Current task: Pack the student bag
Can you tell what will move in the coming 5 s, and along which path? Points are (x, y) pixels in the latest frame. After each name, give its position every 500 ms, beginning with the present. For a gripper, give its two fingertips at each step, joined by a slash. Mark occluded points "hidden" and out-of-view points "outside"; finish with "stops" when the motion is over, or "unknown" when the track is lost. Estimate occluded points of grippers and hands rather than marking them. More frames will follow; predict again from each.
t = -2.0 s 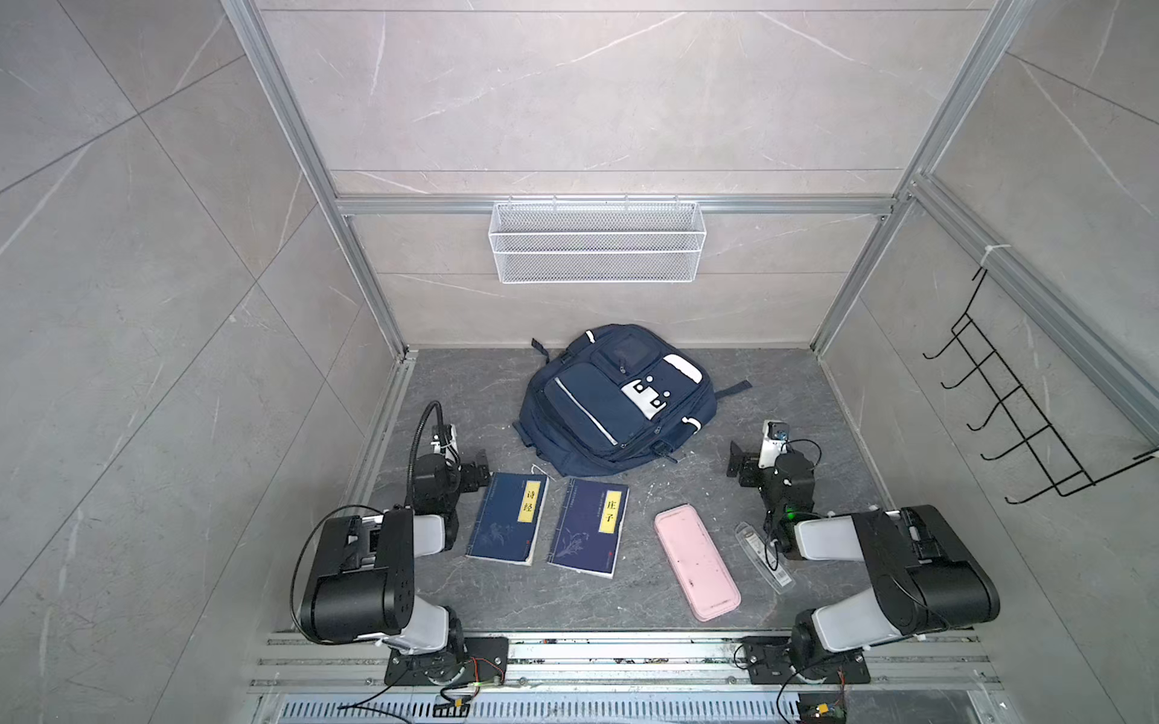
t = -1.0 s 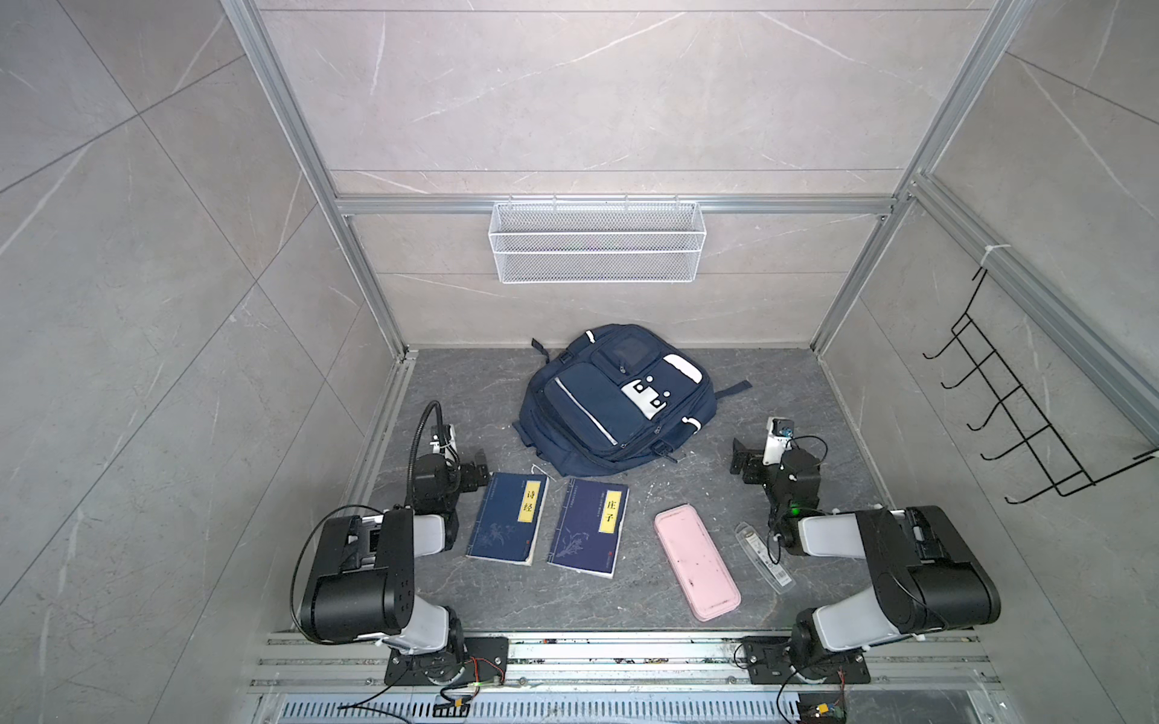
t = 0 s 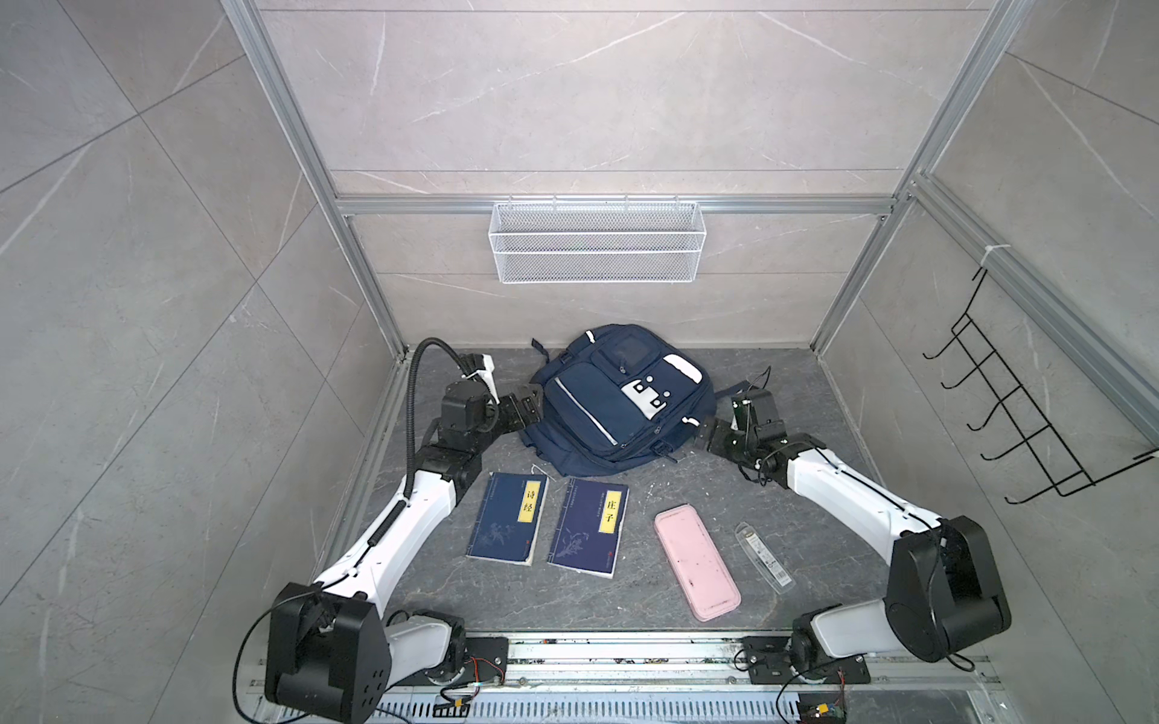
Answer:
robot's left gripper: (503, 401)/(541, 389) (566, 441)/(592, 430) (590, 440)/(610, 426) (582, 452)/(601, 436) (587, 444)/(602, 431) (598, 434)/(599, 433) (605, 401)/(606, 400) (605, 391)/(606, 390) stops
robot's right gripper: (698, 431)/(738, 446) (672, 454)/(709, 462) (671, 458)/(705, 465) (672, 459)/(707, 466) (670, 462)/(705, 468) (676, 464)/(706, 468) (672, 461)/(702, 462) (655, 464)/(677, 464) (645, 453)/(663, 453) stops

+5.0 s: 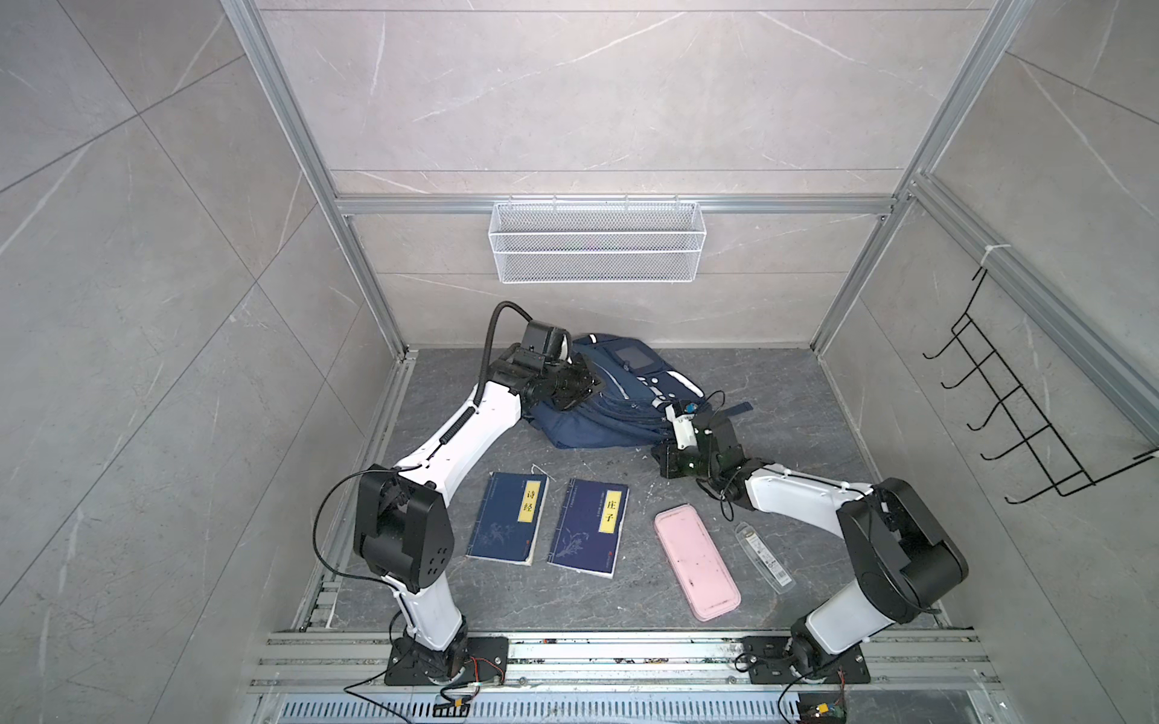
navy blue backpack: (612, 393) (621, 396) (628, 399) (635, 401) (647, 399) (650, 401) (653, 403) (657, 411) (657, 411) (659, 411) (605, 400)
robot's left gripper: (602, 384)/(602, 384) (604, 387)/(605, 386) (603, 393)/(604, 392) (594, 413)/(594, 412) (634, 417)/(634, 416) (639, 411)/(640, 411) (610, 409)/(625, 398) (600, 390)/(615, 385) (589, 408)/(604, 407) (598, 412)/(598, 412) (556, 419)/(557, 419)
robot's right gripper: (652, 452)/(655, 451) (632, 470)/(635, 469) (586, 462)/(589, 461) (615, 465)/(619, 465) (651, 460)/(655, 460) (620, 467)/(623, 466) (635, 469)/(638, 469) (666, 483)/(669, 483) (667, 485)/(670, 485) (666, 481)/(668, 481) (646, 454)/(649, 454)

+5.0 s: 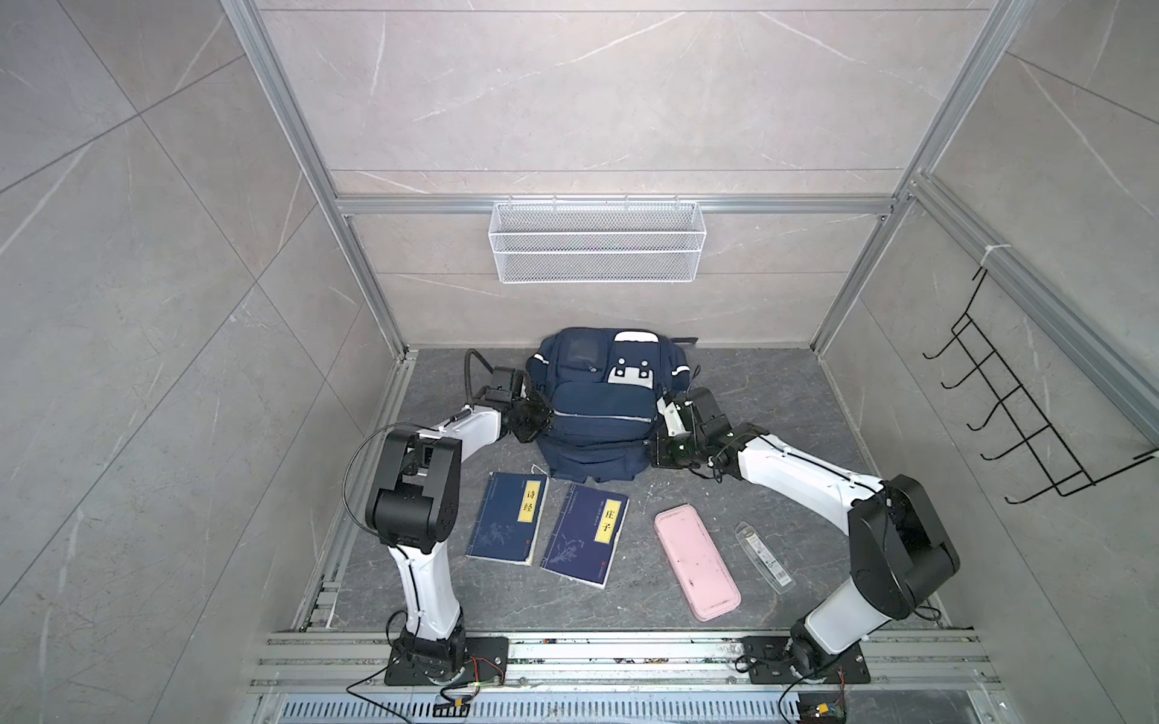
navy blue backpack: (605, 400) (619, 398) (619, 398) (643, 401) (667, 403) (674, 405) (677, 409) (679, 413) (683, 413) (677, 413) (601, 398)
robot's left gripper: (556, 419)/(557, 419) (570, 405)/(570, 404) (571, 404)/(572, 404) (615, 408)/(615, 408) (634, 415)/(634, 414) (632, 417)/(634, 415) (607, 388)/(621, 377) (614, 410)/(629, 404) (617, 411)/(632, 406) (615, 411)/(616, 411) (562, 424)/(563, 423)
robot's right gripper: (646, 454)/(649, 454) (599, 461)/(601, 461) (587, 453)/(589, 453) (644, 438)/(647, 438) (645, 464)/(648, 464) (618, 465)/(621, 465) (636, 473)/(639, 473) (647, 478)/(649, 479) (648, 480)/(650, 480) (648, 479)/(651, 480) (639, 461)/(642, 461)

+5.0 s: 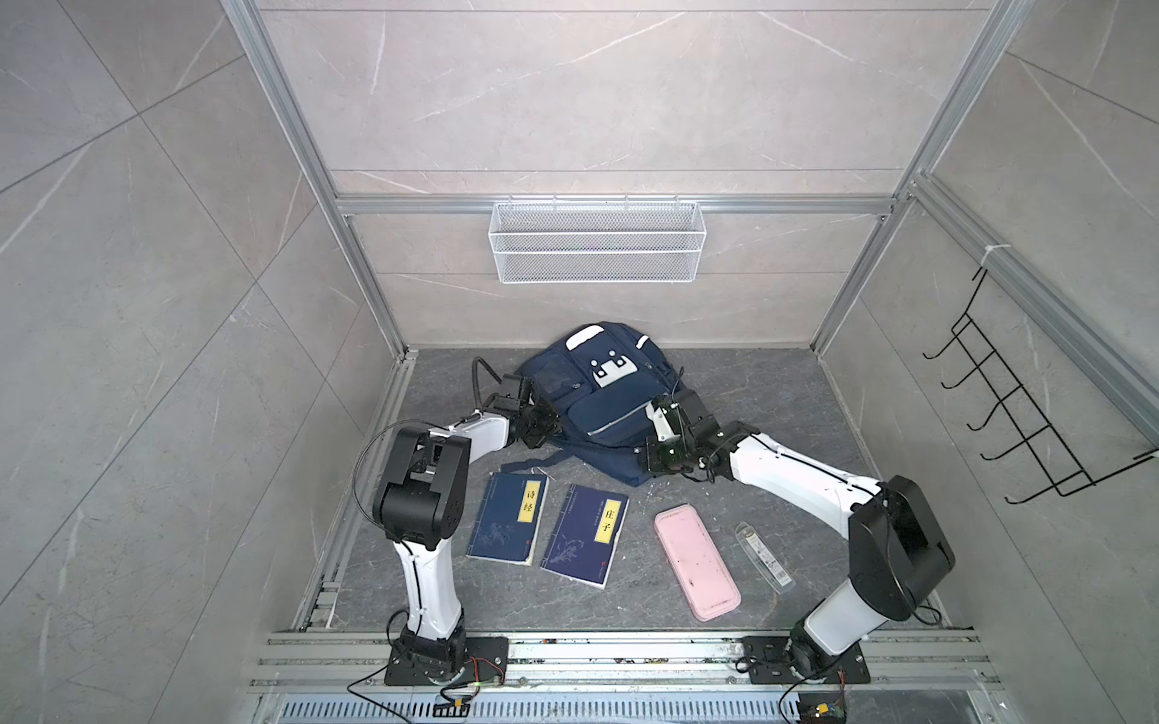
navy blue backpack: (601, 398) (613, 398) (617, 398) (622, 399) (628, 401) stops
robot's left gripper: (562, 424)/(563, 423) (578, 415)/(578, 415) (575, 410)/(576, 410) (568, 398)/(579, 391) (581, 419)/(593, 413) (583, 435)/(594, 430) (586, 435)/(596, 430) (585, 435)/(596, 429) (563, 431)/(580, 423) (550, 440)/(561, 433) (559, 436)/(559, 436)
robot's right gripper: (639, 461)/(642, 461) (611, 471)/(613, 471) (590, 467)/(593, 467) (629, 473)/(632, 473) (648, 489)/(650, 489) (632, 498)/(635, 498) (609, 488)/(611, 488) (592, 479)/(595, 479) (598, 476)/(601, 476) (599, 477)/(602, 477) (574, 469)/(577, 469)

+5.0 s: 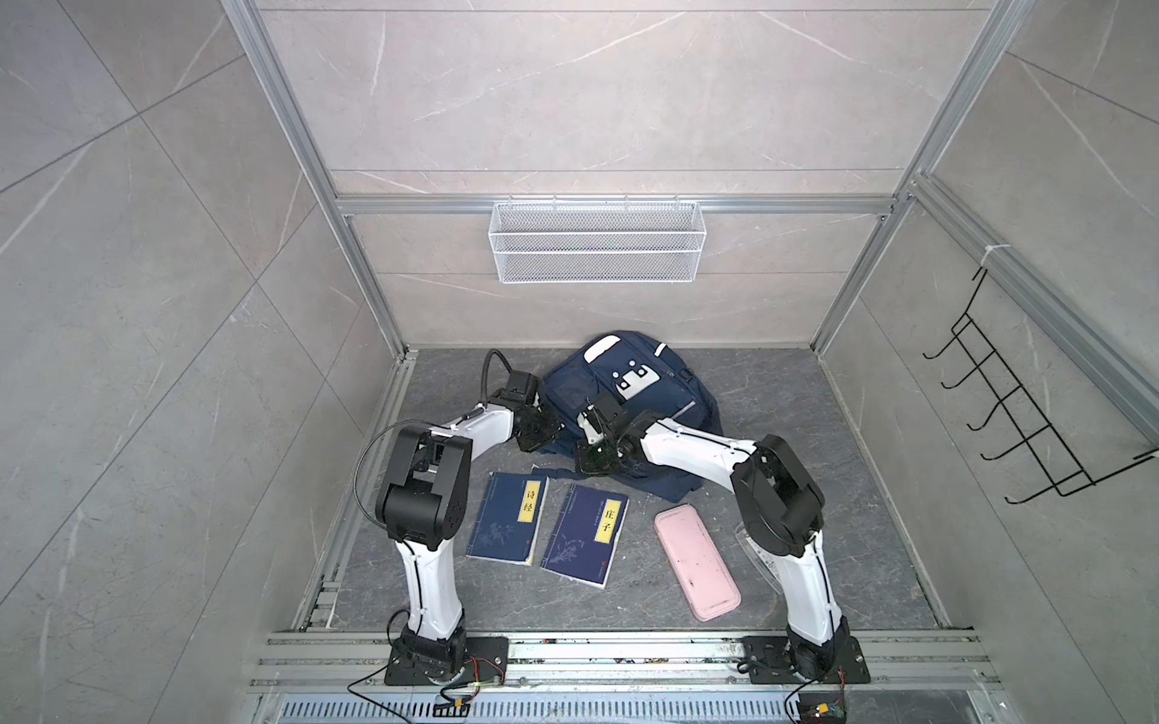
navy blue backpack: (628, 409) (623, 411) (619, 411) (596, 400) (578, 400) stops
robot's left gripper: (559, 436)/(559, 436) (552, 436)/(552, 436) (547, 439)/(547, 439) (540, 449)/(540, 449) (532, 458)/(537, 454) (527, 461)/(544, 450) (535, 460)/(558, 450) (552, 490)/(578, 485) (551, 523)/(577, 520) (555, 533)/(579, 529) (566, 529)/(588, 524)
robot's right gripper: (576, 470)/(579, 470) (559, 462)/(566, 461) (578, 482)/(598, 480) (612, 470)/(632, 471) (633, 469)/(653, 471) (640, 456)/(664, 458) (644, 458)/(682, 467) (623, 483)/(658, 486) (604, 531)/(631, 531) (608, 541)/(629, 540) (614, 537)/(632, 536)

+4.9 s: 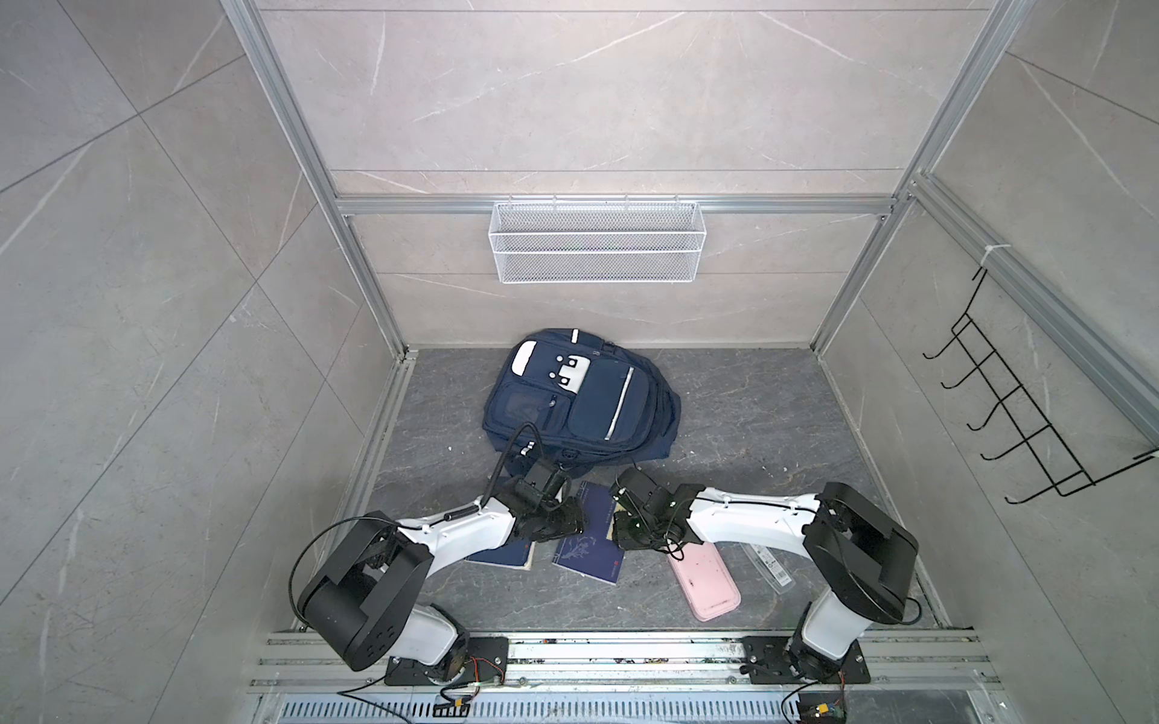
purple notebook with yellow label: (598, 530) (608, 523) (610, 523) (608, 525) (606, 523) (604, 521) (599, 521) (600, 516) (604, 498) (609, 480) (612, 465)
robot's left gripper: (565, 529)/(588, 524) (575, 533)/(597, 527) (579, 535)/(601, 529) (582, 539)/(599, 533) (582, 530)/(598, 525) (577, 532)/(592, 528) (580, 523)/(590, 520) (580, 521)/(582, 521) (592, 493)/(594, 493) (596, 472)/(597, 472) (599, 470)/(600, 469)
robot's right gripper: (614, 538)/(631, 537) (623, 525)/(643, 523) (621, 521)/(640, 520) (621, 518)/(637, 517) (614, 516)/(630, 515) (611, 517)/(627, 516) (605, 521)/(621, 520) (602, 524)/(626, 522) (641, 463)/(667, 469) (635, 471)/(652, 480) (623, 465)/(629, 477)

